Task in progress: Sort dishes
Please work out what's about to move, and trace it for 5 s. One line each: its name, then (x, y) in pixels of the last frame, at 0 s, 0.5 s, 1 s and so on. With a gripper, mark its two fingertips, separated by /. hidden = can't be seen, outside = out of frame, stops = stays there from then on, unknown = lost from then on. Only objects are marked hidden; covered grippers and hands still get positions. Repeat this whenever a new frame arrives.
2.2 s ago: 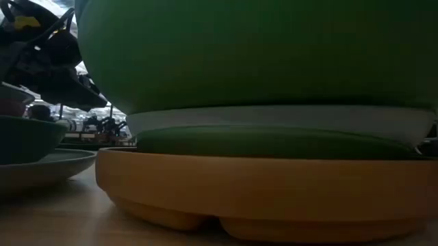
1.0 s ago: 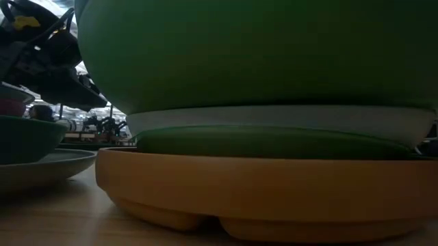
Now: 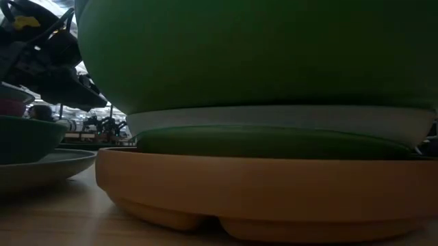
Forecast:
robot's left gripper: (104, 108)/(104, 108) (104, 108)/(104, 108) (104, 108)/(104, 108) (104, 108)/(104, 108) (104, 108)/(104, 108) (108, 101)/(108, 101) stops
robot's right gripper: (336, 34)/(335, 40) outside outside outside outside outside outside/(372, 6) outside/(348, 2) (345, 32)/(372, 56) (364, 49)/(390, 69) (357, 85)/(382, 100)

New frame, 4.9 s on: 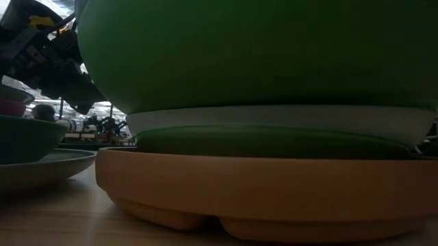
large green bowl: (267, 51) (267, 51) (256, 51) (246, 51) (240, 51) stops
white dish: (281, 126) (281, 126) (276, 125) (272, 125) stops
green plate: (272, 146) (272, 146) (269, 146) (266, 146) stops
robot's right gripper: (360, 80)/(386, 96) (354, 79)/(368, 89) (355, 81)/(357, 83) (338, 38)/(340, 39) (327, 3)/(327, 3) outside outside (317, 8)/(317, 8) (344, 16)/(345, 16) (351, 42)/(352, 42) (349, 51)/(349, 51)

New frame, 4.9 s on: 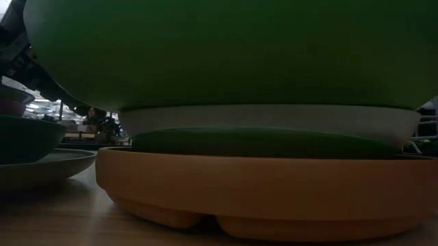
robot's left gripper: (106, 105)/(106, 105) (106, 104)/(106, 104) (122, 9)/(122, 9) outside (298, 19)/(304, 17) (321, 44)/(332, 43) (323, 45)/(334, 44) (310, 49)/(321, 51) (304, 59)/(314, 63) (298, 71)/(306, 75) (299, 79)/(299, 79)
robot's right gripper: (350, 50)/(350, 49) (348, 49)/(348, 49) (347, 52)/(348, 52) (347, 54)/(347, 54) (346, 58)/(346, 58) (344, 62)/(345, 62) (339, 51)/(339, 51) (331, 51)/(331, 51) (326, 54)/(327, 54) stops

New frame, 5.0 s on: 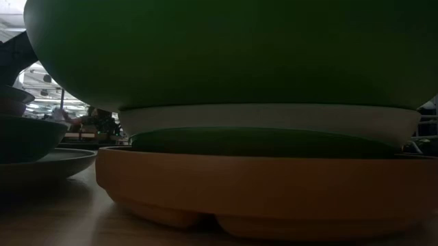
robot's left gripper: (299, 79)/(299, 79) (299, 48)/(299, 48) (296, 28)/(296, 27) (275, 42)/(275, 42) (274, 46)/(274, 46) (277, 52)/(277, 52) (276, 51)/(276, 51) (274, 54)/(274, 54) (274, 60)/(274, 60) (273, 64)/(273, 63) (272, 64)/(273, 63)
robot's right gripper: (326, 54)/(326, 54) (346, 33)/(347, 33) (364, 16)/(364, 16) (356, 15)/(357, 15) (335, 18)/(335, 18) (332, 22)/(332, 22) (332, 22)/(332, 22) (332, 22)/(332, 22) (332, 22)/(332, 22) (330, 24)/(330, 24) (353, 51)/(353, 50)

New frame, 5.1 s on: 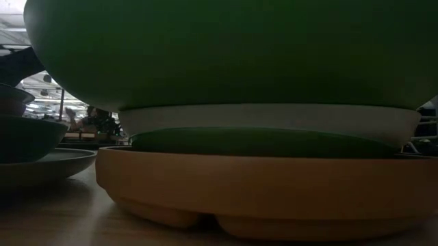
robot's right gripper: (354, 58)/(354, 58) (354, 78)/(355, 78) (357, 85)/(357, 85) (350, 98)/(350, 98) (344, 96)/(344, 96) (347, 94)/(347, 94) (368, 63)/(368, 63) (423, 70)/(423, 70) (405, 100)/(405, 100) (398, 98)/(399, 98) (397, 97)/(397, 97)

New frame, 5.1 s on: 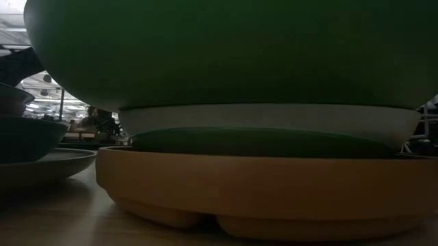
robot's left gripper: (271, 70)/(273, 67) (274, 71)/(277, 64) (274, 73)/(279, 64) (278, 81)/(285, 73) (280, 85)/(287, 76) (280, 88)/(285, 78) (280, 79)/(285, 69) (265, 81)/(272, 73) (240, 54)/(242, 45) (261, 8)/outside (308, 21)/(301, 10)
robot's right gripper: (397, 97)/(397, 97) (397, 97)/(397, 97) (397, 97)/(397, 97) (397, 97)/(397, 97) (397, 97)/(397, 97) (397, 97)/(397, 97) (397, 97)/(398, 97) (397, 97)/(398, 97) (395, 78)/(395, 78) (405, 49)/(406, 50) (407, 46)/(407, 46)

